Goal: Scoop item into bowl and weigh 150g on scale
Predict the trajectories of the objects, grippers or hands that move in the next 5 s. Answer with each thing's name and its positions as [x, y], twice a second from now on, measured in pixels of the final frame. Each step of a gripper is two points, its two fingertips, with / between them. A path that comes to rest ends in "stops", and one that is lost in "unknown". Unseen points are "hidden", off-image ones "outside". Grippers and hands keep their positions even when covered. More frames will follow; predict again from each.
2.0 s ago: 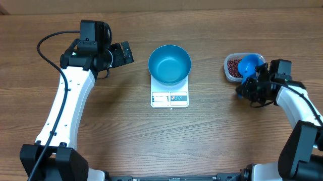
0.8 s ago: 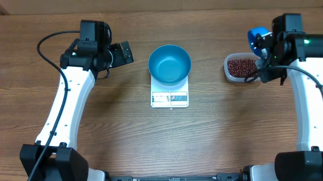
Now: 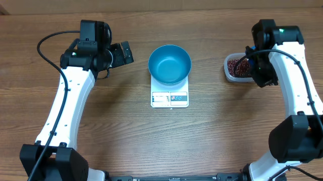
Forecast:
blue measuring scoop: [253, 58] [250, 65] stops
robot's right gripper: [269, 83]/[269, 83] [262, 89]/[262, 89] [260, 89]/[260, 89] [254, 92]/[262, 87] [249, 91]/[264, 82] [260, 76]/[282, 70] [267, 79]/[287, 78] [247, 94]/[261, 93] [246, 91]/[258, 89] [247, 86]/[256, 84] [247, 84]/[254, 82]

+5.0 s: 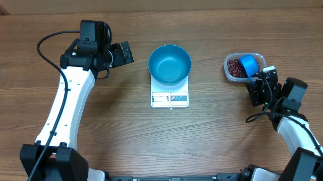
robot's right gripper: [247, 84]/[254, 82] [250, 82]/[250, 82] [251, 81]/[251, 81] [253, 79]/[253, 79] [261, 70]/[261, 70] [256, 71]/[256, 71] [254, 74]/[254, 74] [250, 73]/[253, 72] [251, 73]/[252, 73] [252, 74]/[252, 74] [257, 67]/[257, 67]

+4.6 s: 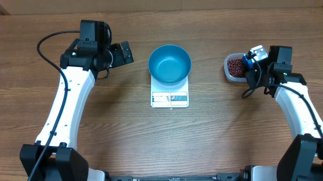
robot's left gripper: [107, 60]/[131, 53] [107, 60]/[131, 53] [107, 60]/[131, 53] [107, 60]/[131, 53] [107, 60]/[131, 53] [107, 60]/[131, 53] [107, 60]/[131, 53] [135, 68]/[136, 68] [165, 92]/[165, 92] [176, 95]/[176, 95] [177, 96]/[177, 96]
robot's right gripper: [252, 74]/[252, 74] [256, 68]/[256, 68] [256, 72]/[256, 72] stops

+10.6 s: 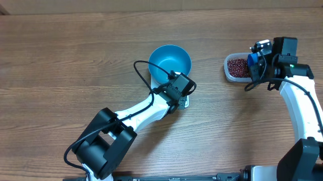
robot's left gripper: [173, 96]/[173, 96] [172, 96]/[172, 96] [171, 95]/[172, 96] [170, 84]/[170, 84] [156, 96]/[156, 96] [162, 103]/[162, 103] [161, 98]/[169, 99] [153, 98]/[176, 102] [152, 76]/[178, 80] [146, 77]/[173, 81] [141, 46]/[168, 46]

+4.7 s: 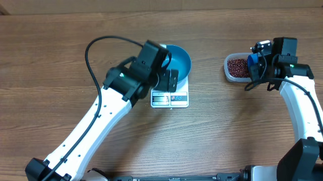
blue measuring scoop: [256, 61] [256, 61] [256, 61] [256, 61] [256, 61] [256, 61] [256, 61] [256, 61] [257, 60] [266, 49] [260, 58]
robot's left gripper: [147, 73]/[174, 77] [140, 48]/[168, 48] [140, 48]/[168, 48] [140, 48]/[168, 48] [140, 75]/[167, 76] [150, 93]/[176, 97] [143, 104]/[168, 108] [148, 102]/[172, 107] stops
robot's right gripper: [256, 72]/[256, 72] [256, 72]/[256, 72] [256, 72]/[256, 72] [256, 71]/[256, 71] [256, 71]/[256, 71] [256, 70]/[256, 70] [256, 70]/[256, 70] [256, 70]/[256, 70] [256, 71]/[256, 71] [266, 59]/[266, 59] [266, 63]/[266, 63]

